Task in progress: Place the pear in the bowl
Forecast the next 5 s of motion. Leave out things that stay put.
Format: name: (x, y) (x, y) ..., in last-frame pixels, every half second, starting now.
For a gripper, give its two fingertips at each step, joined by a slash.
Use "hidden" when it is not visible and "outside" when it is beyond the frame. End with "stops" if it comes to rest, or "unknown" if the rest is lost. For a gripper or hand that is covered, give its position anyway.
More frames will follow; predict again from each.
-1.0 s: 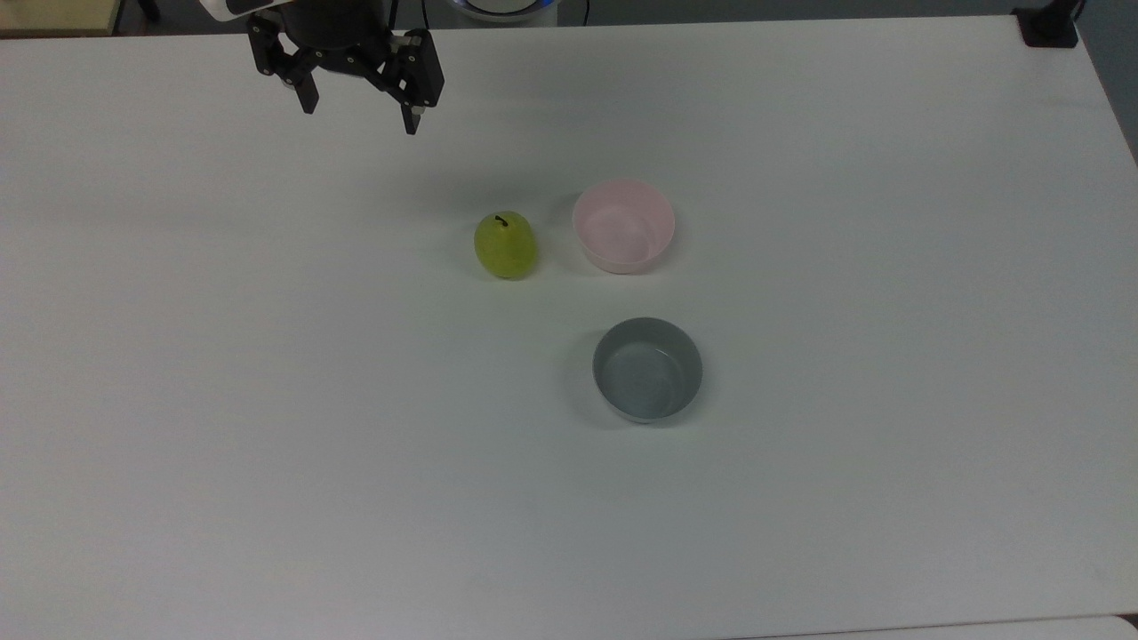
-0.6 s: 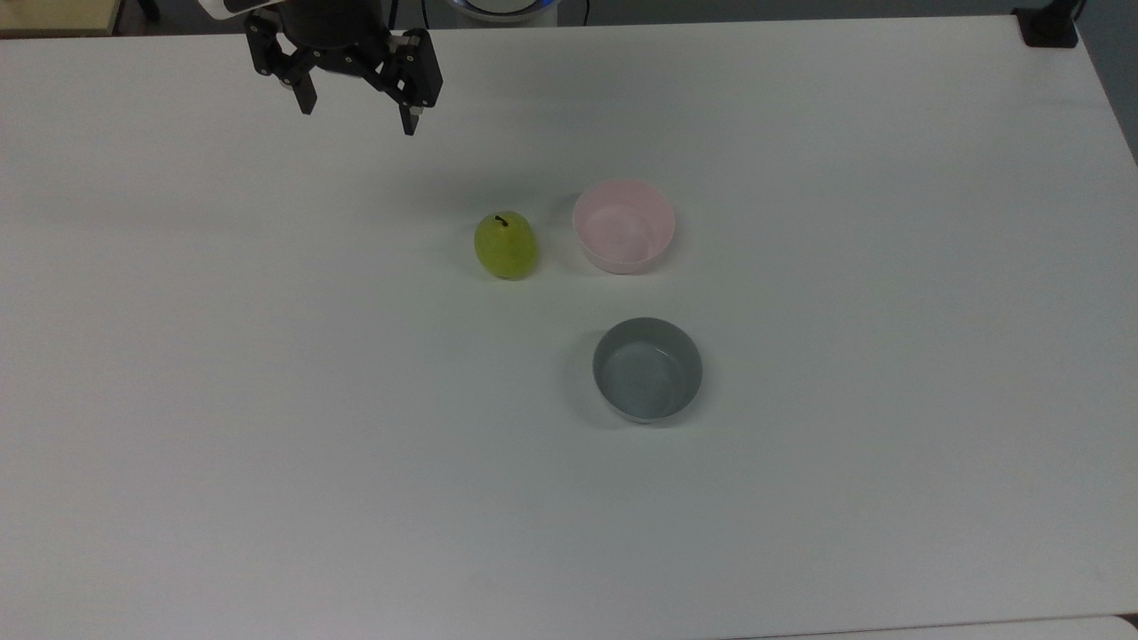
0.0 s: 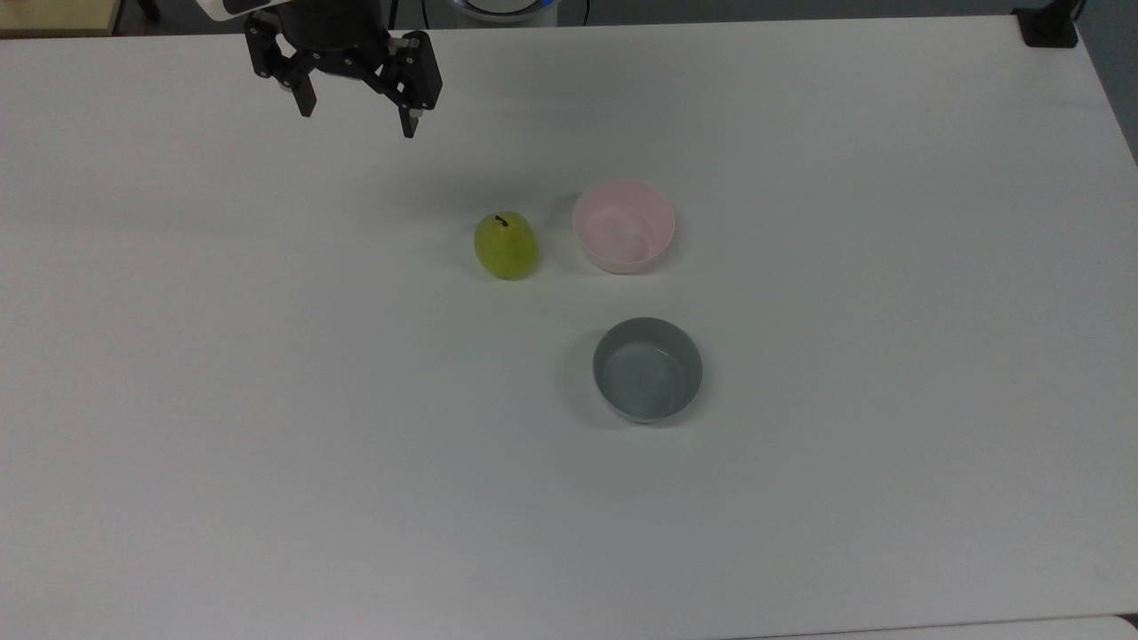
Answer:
green pear: (505, 245) (505, 245) (505, 245) (505, 245) (505, 245) (505, 245) (503, 245) (498, 244) (463, 204) (477, 149) (579, 155)
black two-finger gripper: (306, 116)/(409, 137) (309, 123)/(411, 142) (370, 133)/(475, 144) (433, 174)/(529, 176) (473, 215)/(560, 208) (479, 243)/(558, 229) (478, 251)/(547, 235) (472, 252)/(525, 236) (435, 211)/(493, 197) (445, 158)/(508, 142) (553, 164)/(613, 146)

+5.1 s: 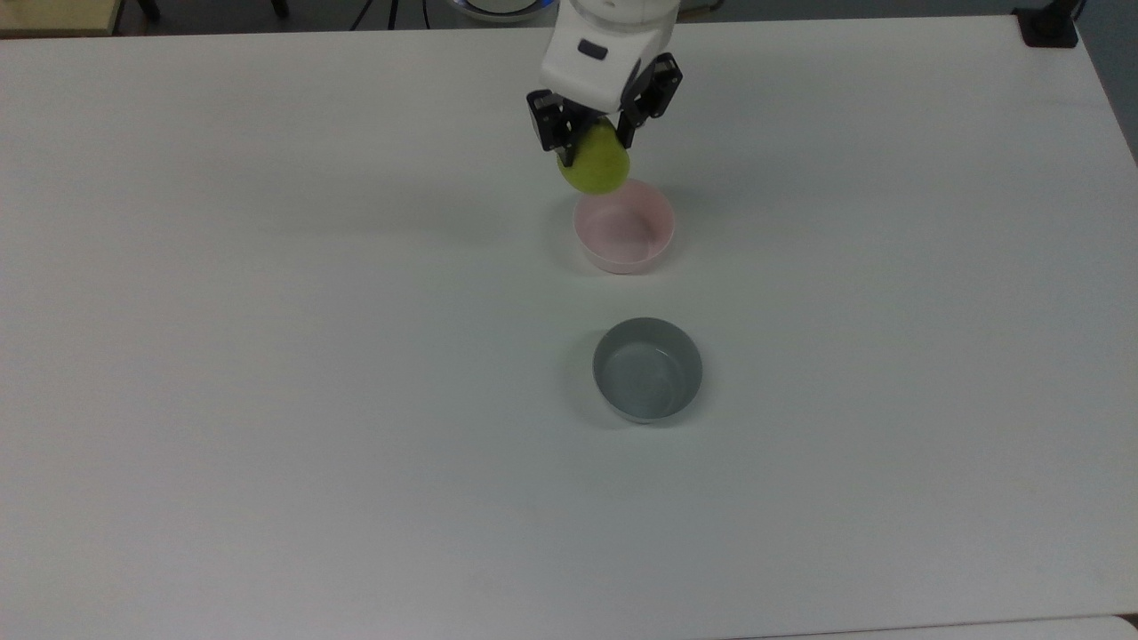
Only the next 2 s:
green pear: (592, 156) (623, 193) (624, 220) (624, 231) (622, 231)
black two-finger gripper: (567, 165)/(626, 148) (600, 200)/(652, 182) (600, 227)/(657, 208) (586, 220)/(668, 198) (541, 178)/(633, 160)

